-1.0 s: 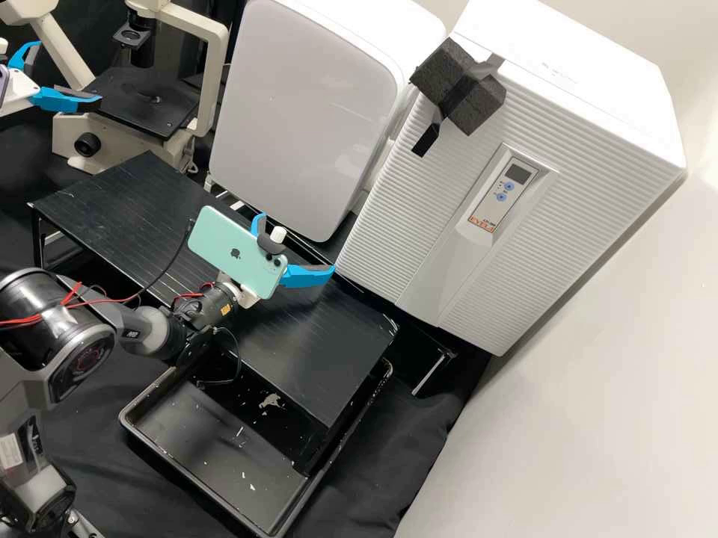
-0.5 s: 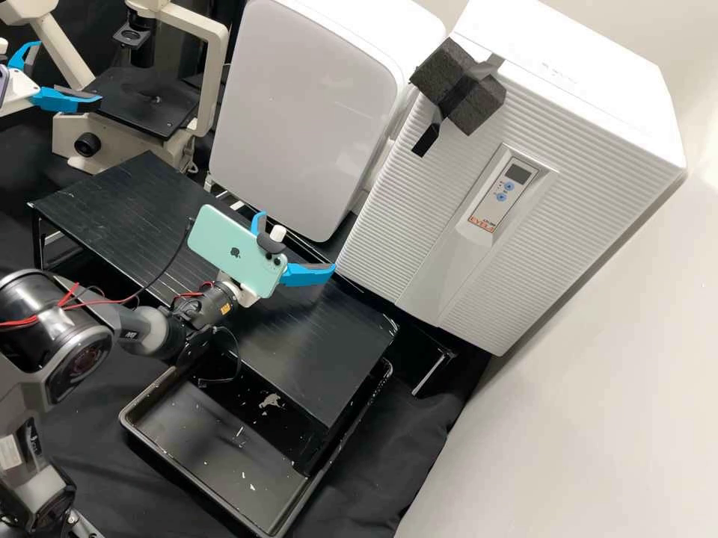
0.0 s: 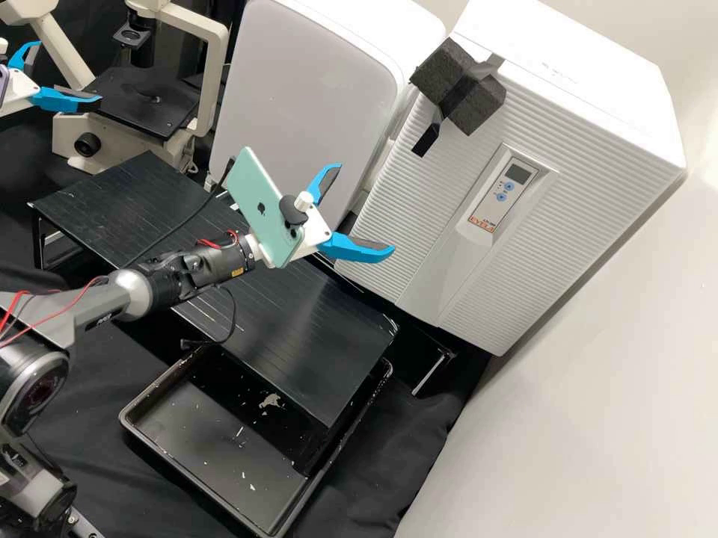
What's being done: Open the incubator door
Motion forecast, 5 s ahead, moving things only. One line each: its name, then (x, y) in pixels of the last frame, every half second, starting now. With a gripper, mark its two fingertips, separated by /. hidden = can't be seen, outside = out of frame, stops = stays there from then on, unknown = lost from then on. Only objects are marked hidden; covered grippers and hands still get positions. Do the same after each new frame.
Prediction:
white ribbed incubator door: (494, 213) (494, 213) (494, 213) (494, 213) (494, 213) (494, 213) (494, 213) (494, 213) (494, 219) (497, 235) (505, 256)
right gripper: (341, 165)/(395, 249) (369, 151)/(413, 233) (386, 157)/(428, 242) (387, 157)/(429, 236) (387, 157)/(425, 221) (387, 157)/(419, 209) (387, 157)/(413, 196) (386, 159)/(410, 191) (385, 172)/(406, 201) (388, 208)/(397, 234) (364, 202)/(381, 232)

